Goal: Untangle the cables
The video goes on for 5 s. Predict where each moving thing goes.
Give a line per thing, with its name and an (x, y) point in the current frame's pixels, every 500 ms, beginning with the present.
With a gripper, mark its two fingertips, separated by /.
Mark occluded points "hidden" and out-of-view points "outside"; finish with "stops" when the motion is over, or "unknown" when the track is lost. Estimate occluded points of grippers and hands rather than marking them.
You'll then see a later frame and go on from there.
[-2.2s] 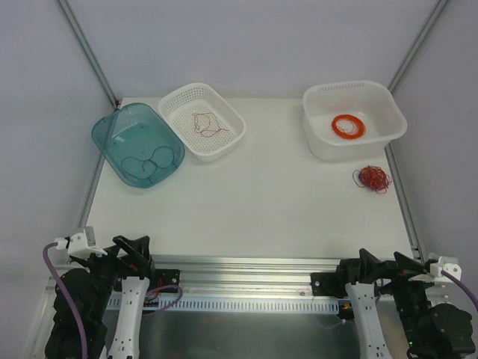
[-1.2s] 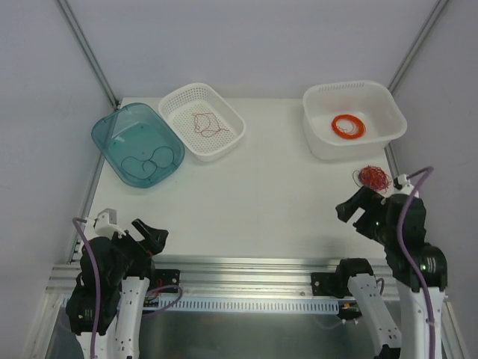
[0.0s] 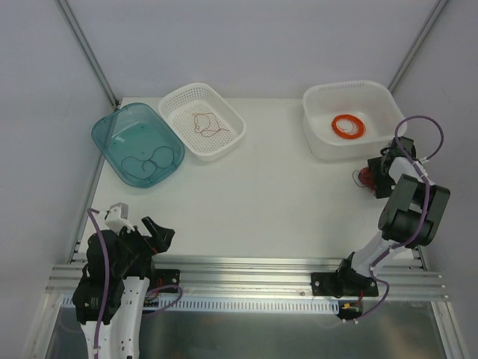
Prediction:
tangled red cable bundle: (372, 179) (331, 184) (291, 189) (269, 200) (260, 215) (257, 219) (259, 220) (259, 220) (260, 218) (263, 210) (254, 206)
thin dark cable: (367, 179) (327, 186) (287, 192) (267, 202) (260, 216) (259, 220) (260, 220) (261, 221) (262, 220) (268, 211) (273, 206)
thin dark cable: (370, 179) (330, 185) (289, 191) (268, 201) (259, 216) (257, 220) (259, 220) (259, 221) (260, 220) (263, 212) (256, 210)
robot's left gripper: (149, 236)/(173, 230) (149, 235)/(173, 230) (154, 230)/(177, 226) (168, 222)/(187, 214) (185, 216)/(203, 209) (204, 218)/(224, 215) (221, 221)/(244, 221) (235, 218)/(257, 218) (246, 218)/(257, 218) (252, 210)/(253, 210) (239, 193)/(239, 193)
robot's right gripper: (371, 171)/(376, 194) (365, 181)/(365, 182) (307, 178)/(307, 179) (261, 212)/(263, 212) (251, 212)/(271, 211) (263, 209)/(276, 206) (270, 223)/(276, 221) (273, 231)/(275, 230) (273, 230)/(273, 230) (285, 217)/(285, 217) (310, 193)/(310, 193)

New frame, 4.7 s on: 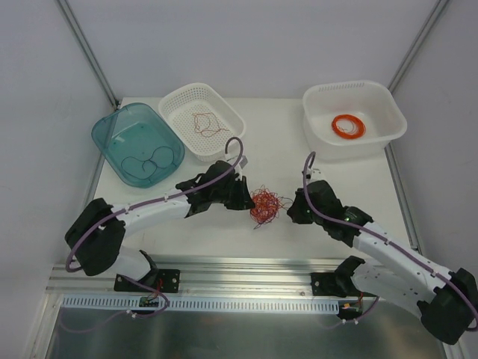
tangled red cable bundle: (264, 206) (249, 206) (235, 201) (232, 210) (231, 217) (232, 216) (231, 217) (230, 217) (229, 218) (217, 210) (209, 205)
thin dark cable: (271, 207) (273, 206) (278, 200) (279, 206) (271, 232) (270, 233) (268, 234) (266, 235) (264, 236) (286, 208) (304, 188)
thin dark cable: (264, 209) (252, 210) (243, 207) (241, 215) (238, 223) (238, 224) (238, 224) (237, 224) (237, 224) (227, 216) (220, 209)
robot's left gripper: (252, 204)/(253, 204) (236, 197)/(236, 197) (204, 198)/(205, 198) (200, 204)/(201, 204) (205, 214)/(205, 214) (207, 212)/(208, 211) (208, 211)/(208, 210) (207, 213)/(208, 213) (205, 213)/(206, 212) (190, 209)/(191, 209) (179, 205)/(180, 205)
robot's right gripper: (289, 211)/(289, 211) (311, 197)/(311, 197) (332, 198)/(332, 198) (328, 196)/(343, 199) (306, 207)/(325, 211) (275, 221)/(293, 223) (267, 229)/(279, 228) (268, 235)/(281, 236) (282, 238)/(282, 238) (334, 192)/(334, 192) (384, 160)/(384, 160)

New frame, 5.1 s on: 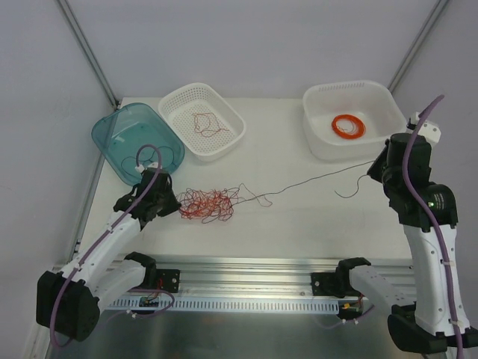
tangled red cable bundle: (207, 204) (204, 206) (212, 209) (223, 215) (223, 215) (223, 215) (223, 215) (223, 215) (223, 215) (222, 215) (218, 215)
thin dark cable: (308, 184) (329, 169) (330, 163) (296, 212) (296, 212) (294, 212) (290, 212) (288, 212) (288, 212) (288, 214) (280, 217)
thin dark cable: (218, 208) (221, 205) (233, 209) (243, 223) (243, 223) (243, 223) (243, 224) (244, 224) (244, 224) (244, 225) (246, 220)
robot's left gripper: (178, 205)/(179, 205) (168, 208)/(170, 208) (160, 203)/(164, 202) (185, 201)/(204, 200) (221, 201)/(237, 205) (236, 205)/(250, 211) (239, 210)/(251, 215) (240, 211)/(249, 214) (241, 209)/(253, 213) (244, 211)/(254, 214) (237, 203)/(237, 203)
robot's right gripper: (382, 163)/(382, 163) (418, 138)/(418, 138) (409, 124)/(409, 124) (329, 193)/(347, 200) (273, 221)/(287, 216) (255, 221)/(265, 219) (251, 228)/(258, 227) (257, 231)/(258, 231) (259, 230)/(259, 230) (259, 225)/(259, 225) (270, 226)/(270, 226)

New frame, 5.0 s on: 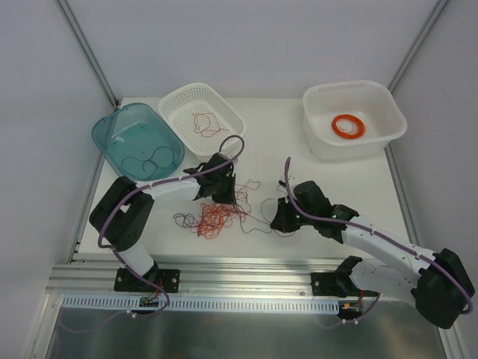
tangled red cable bundle: (217, 215) (203, 212) stops
thin dark cable: (279, 217) (302, 209) (309, 201) (303, 199) (294, 186) (289, 193) (291, 195) (251, 139) (192, 103) (151, 107) (139, 136)
thin dark cable: (246, 219) (232, 205) stops
robot's left gripper: (234, 202)/(235, 202) (214, 194)/(214, 194) (214, 188)/(230, 187) (239, 194)/(255, 206) (263, 184)/(275, 204) (283, 185)/(289, 200) (285, 189)/(285, 189) (257, 125)/(258, 126) (186, 59)/(187, 60) (130, 50)/(130, 50) (135, 120)/(136, 120)
robot's right gripper: (271, 226)/(271, 226) (299, 220)/(299, 220) (302, 196)/(302, 196) (290, 182)/(290, 182) (283, 166)/(283, 166) (282, 167)/(282, 167) (293, 170)/(293, 170) (301, 188)/(321, 185) (300, 195)/(323, 190) (290, 199)/(313, 194) (283, 201)/(306, 195)

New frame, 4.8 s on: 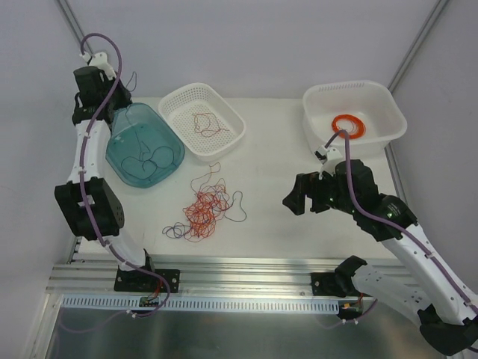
thin dark cable: (137, 129) (143, 148) (146, 159) stops
thin dark cable: (233, 206) (233, 206) (233, 206) (233, 206) (233, 206) (239, 207) (271, 186) (312, 165) (376, 151) (312, 177) (293, 183)
robot's left gripper: (129, 93)/(129, 93) (127, 140)/(143, 132) (138, 154)/(160, 145) (183, 203)/(205, 202) (183, 210)/(206, 209) (183, 217)/(204, 215) (187, 217)/(200, 214) (190, 214)/(200, 212) (188, 209)/(197, 207) (193, 192)/(214, 192) (221, 182)/(237, 195)
robot's right gripper: (284, 201)/(307, 194) (279, 205)/(302, 199) (267, 209)/(288, 202) (251, 213)/(268, 207) (238, 208)/(248, 204) (245, 204)/(245, 204) (294, 180)/(294, 180) (363, 148)/(363, 148) (395, 140)/(395, 140) (344, 157)/(344, 157) (311, 165)/(311, 165)

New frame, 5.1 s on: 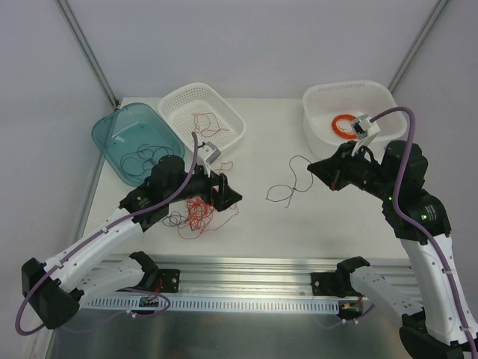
tangled red cable bundle: (205, 205) (205, 205) (205, 205) (205, 205) (205, 205) (205, 205) (205, 205) (205, 205) (205, 205) (205, 205) (221, 206)
thin dark cable: (291, 183) (281, 191) (274, 194) (268, 187) (253, 173) (195, 131) (149, 127) (138, 154) (137, 153) (135, 148) (135, 148)
robot's left gripper: (226, 181)/(242, 196) (266, 179)/(276, 203) (284, 185)/(289, 207) (290, 199)/(290, 200) (266, 171)/(266, 172) (202, 119)/(203, 119) (150, 114)/(150, 114) (132, 142)/(146, 135) (134, 150)/(155, 139) (184, 192)/(206, 188) (221, 201)/(232, 201)
robot's right gripper: (309, 165)/(309, 165) (295, 169)/(295, 169) (290, 170)/(290, 170) (289, 169)/(289, 169) (290, 186)/(307, 175) (291, 192)/(313, 179) (292, 194)/(314, 181) (291, 196)/(314, 184) (284, 200)/(305, 189) (275, 204)/(296, 195) (280, 210)/(302, 202)

